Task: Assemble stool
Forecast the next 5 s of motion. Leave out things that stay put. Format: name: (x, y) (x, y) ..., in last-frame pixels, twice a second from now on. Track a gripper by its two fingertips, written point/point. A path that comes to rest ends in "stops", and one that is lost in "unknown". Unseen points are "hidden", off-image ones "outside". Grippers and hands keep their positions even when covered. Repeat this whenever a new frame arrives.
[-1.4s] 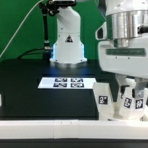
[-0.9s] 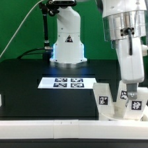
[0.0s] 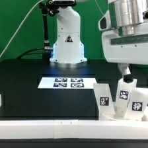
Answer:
white tagged stool leg: (137, 105) (137, 105) (137, 105) (137, 105) (137, 105) (137, 105) (136, 105) (134, 105) (132, 105) (127, 105) (122, 106)
white tagged stool leg: (105, 100) (105, 100) (105, 100) (105, 100) (105, 100) (105, 100) (104, 100) (104, 99) (104, 97) (104, 96) (105, 95)
white tagged stool leg: (125, 94) (125, 94) (125, 94) (125, 94) (125, 94) (125, 94) (126, 94) (127, 93) (128, 93) (132, 94) (136, 97)
gripper: (130, 82)/outside (127, 83)/outside (124, 85)/outside (127, 88)/(147, 83) (126, 90)/(138, 84) (127, 99)/(131, 91) (129, 99)/(131, 94) (127, 99)/(131, 95) (123, 98)/(135, 96) (118, 96)/(134, 96) (113, 96)/(132, 96)

